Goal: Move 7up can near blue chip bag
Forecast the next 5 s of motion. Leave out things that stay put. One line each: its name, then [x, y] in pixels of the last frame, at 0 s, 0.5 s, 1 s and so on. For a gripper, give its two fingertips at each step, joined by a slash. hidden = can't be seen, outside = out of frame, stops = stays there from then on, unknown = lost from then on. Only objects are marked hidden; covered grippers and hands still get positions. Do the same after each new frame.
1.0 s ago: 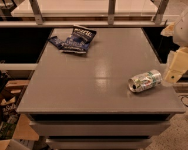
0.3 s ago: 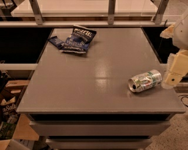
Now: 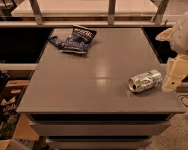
7up can: [145, 81] [145, 81] [145, 81] [144, 80] [143, 78] [143, 71] [139, 60] [137, 58] [131, 52] [122, 48] [113, 44]
robot gripper: [156, 39]/[164, 90] [147, 46]/[163, 94] [138, 52]/[160, 96] [136, 67]/[149, 91] [135, 71]/[144, 87] [135, 64]/[143, 80] [131, 52]/[140, 68] [129, 50]/[138, 66] [124, 45]/[132, 60] [114, 41]/[123, 55] [105, 37]/[113, 51]

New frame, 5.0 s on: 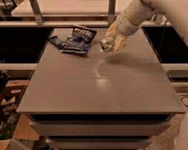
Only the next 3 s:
7up can: [113, 44] [106, 44] [99, 44] [96, 45] [94, 46] stops
robot gripper: [105, 37]/[113, 51] [99, 38]/[107, 51] [93, 38]/[101, 51] [90, 39]/[97, 52] [88, 40]/[95, 52] [86, 36]/[96, 54] [84, 25]/[101, 58]

